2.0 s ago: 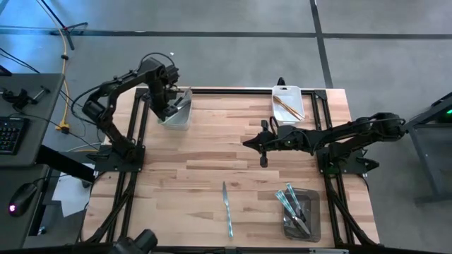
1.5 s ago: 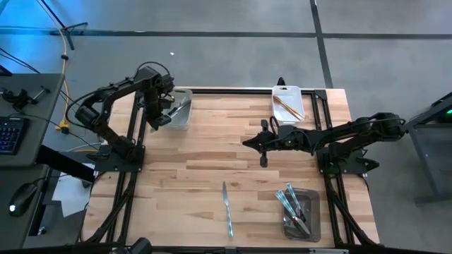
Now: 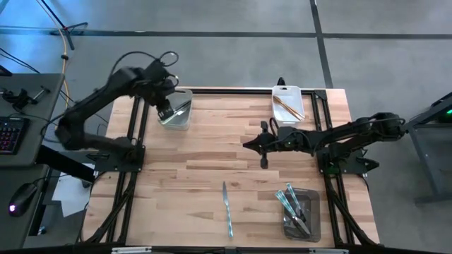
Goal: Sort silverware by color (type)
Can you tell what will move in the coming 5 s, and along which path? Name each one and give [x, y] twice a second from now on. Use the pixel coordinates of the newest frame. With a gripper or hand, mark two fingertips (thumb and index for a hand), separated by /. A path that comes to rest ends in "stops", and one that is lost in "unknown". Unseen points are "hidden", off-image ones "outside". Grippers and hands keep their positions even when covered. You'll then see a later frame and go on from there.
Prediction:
knife with blue patterned handle: [227, 209] [227, 209] [227, 209] [227, 209] [227, 209] [229, 205] [231, 198] [234, 192] [234, 186] [239, 185] [244, 179]
robot's left gripper: [167, 106]/[168, 108] [187, 121]/[187, 122] [200, 143]/[200, 144] stops
robot's right gripper: [243, 146]/[243, 145] [244, 158]/[244, 158] [240, 172]/[240, 167] [232, 202]/[229, 197] [223, 200]/[223, 200] [223, 194]/[223, 194] [229, 177]/[229, 177] [236, 199]/[232, 194] [236, 198]/[231, 192] [237, 188]/[235, 185] [240, 180]/[239, 179]

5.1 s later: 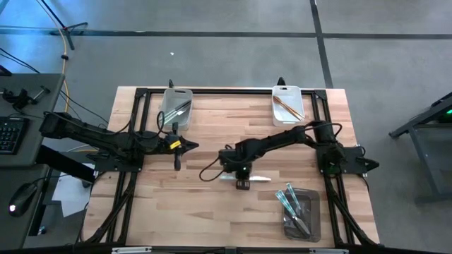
knife with blue patterned handle: [245, 178] [252, 171] [271, 182] [289, 197] [297, 203] stops
robot's left gripper: [199, 145]/[199, 146] [198, 144]/[198, 144] [198, 144]/[198, 144] [198, 144]/[198, 144] [198, 144]/[198, 144] [198, 144]/[198, 145] [199, 149]/[199, 149] [196, 152]/[196, 152] [195, 146]/[195, 146] [188, 141]/[188, 141] [184, 139]/[184, 139]
robot's right gripper: [241, 180]/[241, 180] [244, 169]/[244, 168] [269, 180]/[269, 180] [285, 195]/[285, 195] [297, 197]/[297, 197] [298, 201]/[302, 198] [284, 185]/[284, 184] [262, 156]/[262, 156] [259, 135]/[259, 135] [260, 127]/[260, 127] [273, 130]/[273, 130]

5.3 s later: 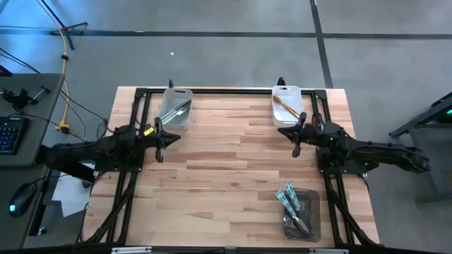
human hand: outside outside outside outside outside outside [26, 218]/[22, 196] [30, 210]/[32, 190] stops
robot's right gripper: [277, 130]/[277, 130] [284, 127]/[284, 127] [288, 121]/[288, 121] stops

